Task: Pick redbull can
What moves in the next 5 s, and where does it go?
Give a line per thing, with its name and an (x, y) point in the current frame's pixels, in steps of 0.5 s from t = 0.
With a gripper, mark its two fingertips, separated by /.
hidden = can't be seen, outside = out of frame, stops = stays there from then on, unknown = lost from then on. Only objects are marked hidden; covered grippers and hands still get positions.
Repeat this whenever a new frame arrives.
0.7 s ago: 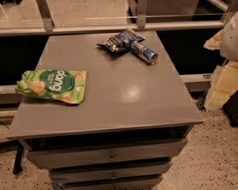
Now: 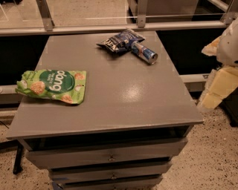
Red Bull can: (144, 53) (144, 53) (144, 53) (144, 53) (144, 53) (144, 53) (144, 53) (144, 53) (142, 53) (138, 53) (135, 53)
robot gripper: (201, 109)/(203, 51) (178, 100)/(190, 55) (154, 91)/(178, 59) (136, 78)/(161, 51) (128, 73)/(151, 46) (131, 72)/(152, 44) (133, 72)/(153, 43) (134, 72)/(152, 45) (137, 69)/(148, 50) (138, 67)/(145, 54) (138, 66)/(145, 55)

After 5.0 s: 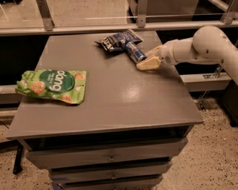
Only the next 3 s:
Red Bull can: (135, 53) (135, 53) (135, 58) (136, 64) (140, 66) (149, 61) (156, 54)
robot gripper: (138, 66)/(145, 55) (140, 65)/(146, 53) (142, 69)/(148, 56) (145, 74)/(151, 61) (149, 76)/(156, 63) (159, 70)/(165, 57) (167, 63)/(173, 51)

